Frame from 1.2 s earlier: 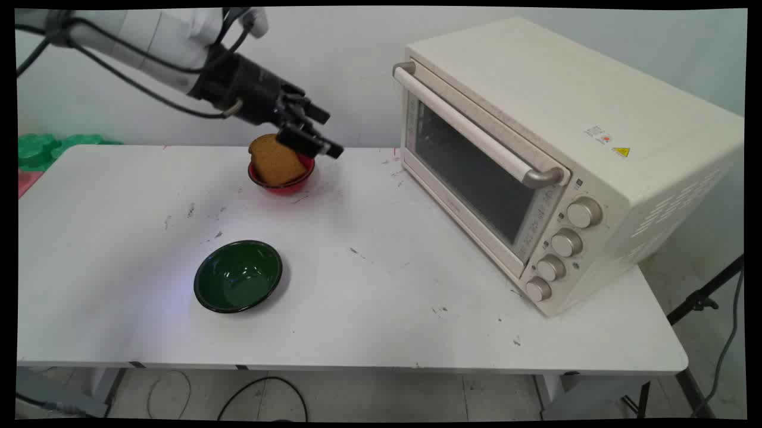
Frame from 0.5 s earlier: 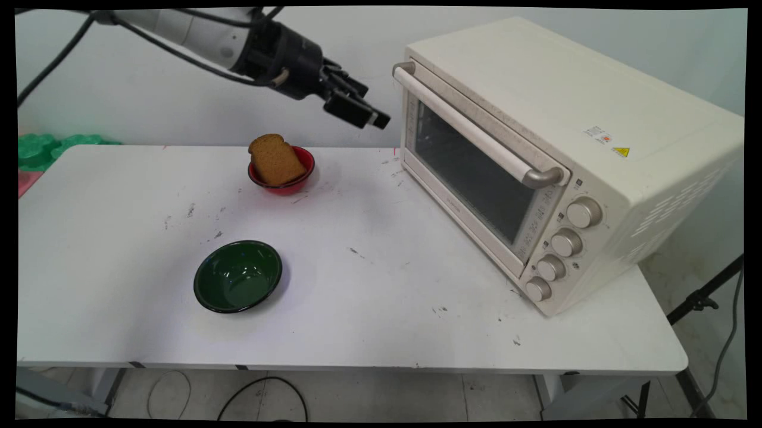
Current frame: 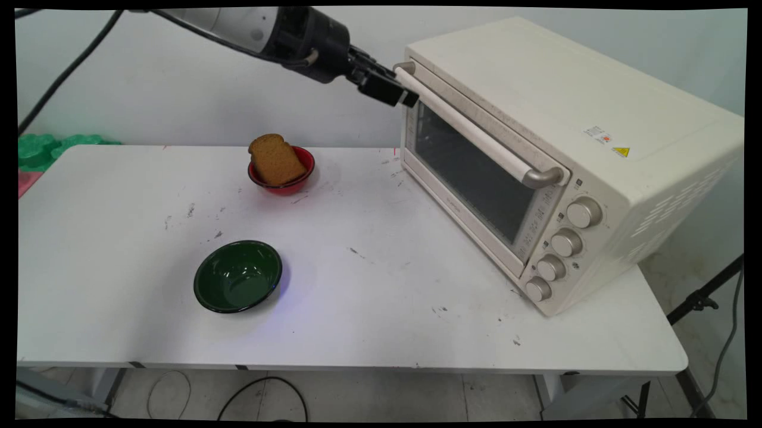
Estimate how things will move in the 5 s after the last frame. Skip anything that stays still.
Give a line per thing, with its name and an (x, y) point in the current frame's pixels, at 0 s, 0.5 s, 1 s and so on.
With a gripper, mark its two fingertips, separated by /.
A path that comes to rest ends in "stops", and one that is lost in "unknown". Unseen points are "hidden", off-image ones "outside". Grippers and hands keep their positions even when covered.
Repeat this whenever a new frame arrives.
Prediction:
toaster oven door: (472, 162) (472, 162) (472, 162) (472, 162) (472, 162) (472, 162) (468, 164) (463, 168) (455, 173) (447, 179) (437, 187)
black robot gripper: (414, 101)/(398, 81) (418, 81)/(408, 75) (429, 79)/(421, 80) (444, 87)/(435, 89) (453, 95)/(443, 98) (458, 101)/(449, 104) (453, 109)/(444, 112) (446, 118)/(438, 121) (432, 132)/(424, 135) (419, 146)/(410, 149) (407, 159)/(399, 162)

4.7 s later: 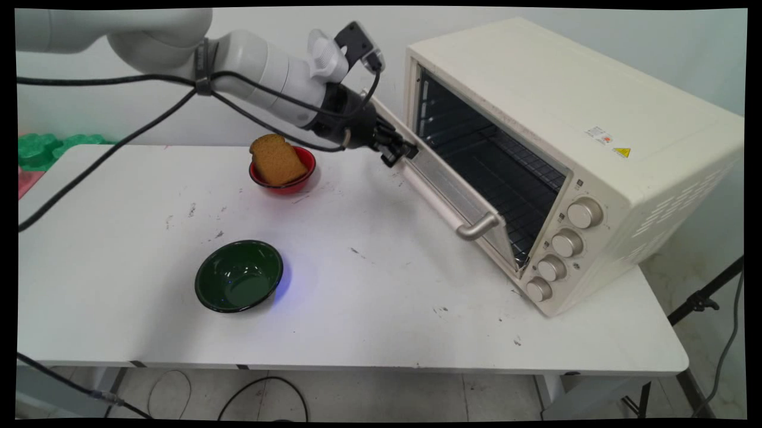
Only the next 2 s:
toaster oven door: (443, 183) (432, 190) (424, 199) (417, 207) (412, 215)
black robot gripper: (414, 151)/(406, 155) (400, 166)/(392, 168) (383, 180)/(375, 183) (367, 193)/(359, 196) (352, 204)/(345, 207)

